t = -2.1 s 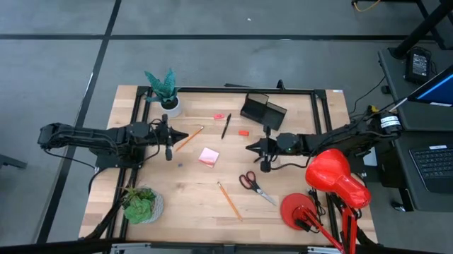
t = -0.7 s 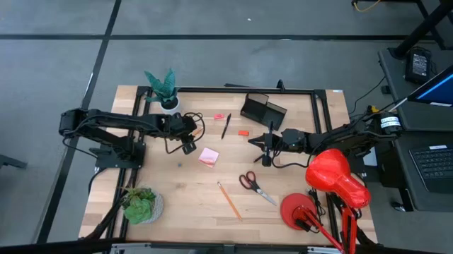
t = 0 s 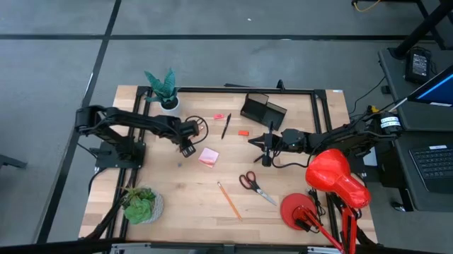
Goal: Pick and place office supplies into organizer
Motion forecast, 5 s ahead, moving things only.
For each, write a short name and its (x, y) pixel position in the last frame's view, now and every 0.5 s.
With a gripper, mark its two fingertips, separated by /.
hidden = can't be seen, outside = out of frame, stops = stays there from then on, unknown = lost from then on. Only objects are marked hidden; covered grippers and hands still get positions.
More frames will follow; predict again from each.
orange pencil: (190, 139) (190, 139) (190, 139) (190, 139) (192, 140) (194, 139) (203, 132) (215, 126) (220, 128) (224, 130) (227, 131)
robot's left gripper: (185, 139)/(188, 144) (184, 141)/(188, 146) (184, 142)/(187, 146) (185, 143)/(187, 145) (185, 144)/(186, 145) (186, 142)/(186, 143) (197, 133)/(197, 134) (215, 127)/(215, 128) (225, 132)/(225, 132) stops
robot's right gripper: (248, 142)/(248, 141) (248, 142)/(248, 141) (248, 142)/(248, 141) (248, 142)/(248, 141) (248, 142)/(248, 141) (248, 142)/(248, 141) (248, 142)/(248, 141) (246, 137)/(246, 136) (241, 134)/(242, 133) (238, 134)/(239, 128) (237, 135)/(238, 127)

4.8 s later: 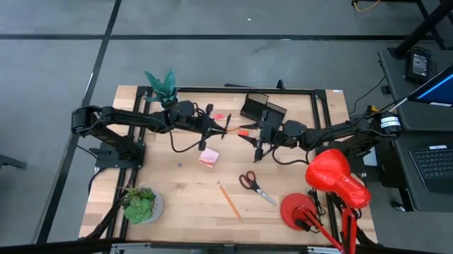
orange pencil: (226, 131) (228, 131) (229, 131) (229, 131) (230, 131) (233, 125) (241, 108) (251, 93) (257, 91) (260, 94) (259, 97)
robot's left gripper: (227, 132)/(227, 133) (229, 132)/(228, 133) (229, 132)/(228, 133) (229, 132)/(228, 133) (228, 129)/(228, 132) (222, 123)/(222, 127) (212, 121)/(212, 121) (206, 123)/(206, 123) stops
robot's right gripper: (238, 135)/(240, 127) (231, 132)/(233, 124) (229, 134)/(229, 126) (229, 131)/(229, 129) (229, 132)/(229, 131) (232, 125)/(232, 124) (239, 102)/(240, 102) (250, 87)/(250, 86) (255, 87)/(256, 87) (259, 91)/(259, 91) (257, 93)/(257, 92)

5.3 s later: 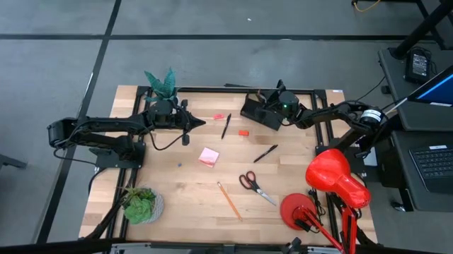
robot's right gripper: (255, 95)/(258, 92) (254, 89)/(258, 84) (257, 80)/(262, 76) (261, 76)/(266, 72) (253, 86)/(258, 81) (249, 114)/(249, 113) (249, 135)/(249, 134) (255, 149)/(255, 149) (258, 149)/(258, 149) (249, 138)/(249, 138) (245, 132)/(246, 128)

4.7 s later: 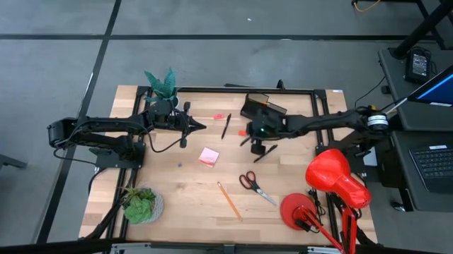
robot's right gripper: (247, 133)/(247, 133) (244, 133)/(245, 126) (244, 137)/(245, 128) (243, 140)/(244, 131) (243, 140)/(244, 132) (244, 136)/(245, 132) (244, 135)/(245, 132) (245, 132)/(246, 129) (247, 119)/(248, 116) (249, 114)/(251, 111) (249, 111)/(251, 109)

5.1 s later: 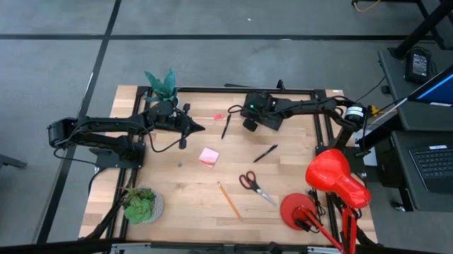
robot's left gripper: (205, 129)/(205, 129) (205, 129)/(205, 129) (205, 129)/(205, 129) (205, 129)/(205, 129) (206, 132)/(206, 132) (202, 139)/(202, 139) (200, 143)/(200, 143) stops
robot's right gripper: (249, 111)/(251, 109) (250, 110)/(252, 107) (250, 111)/(253, 106) (247, 109)/(250, 104) (241, 119)/(242, 115) (243, 139)/(244, 136) (254, 149)/(254, 147) (265, 155)/(264, 152) (268, 155)/(268, 153) stops

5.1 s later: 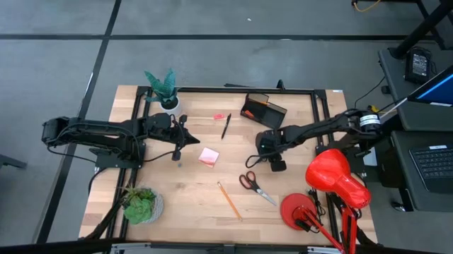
black pen: (266, 153) (266, 153) (266, 152) (265, 151) (264, 150) (262, 146) (257, 144) (254, 140) (251, 135) (251, 127) (256, 106)
robot's right gripper: (268, 158)/(266, 152) (267, 158)/(266, 152) (266, 155)/(265, 153) (266, 154)/(266, 153) (266, 154)/(266, 154) (263, 151)/(263, 150) (257, 145)/(257, 144) (248, 140)/(248, 139) (248, 136)/(248, 135) (249, 125)/(249, 124) (256, 103)/(256, 102)

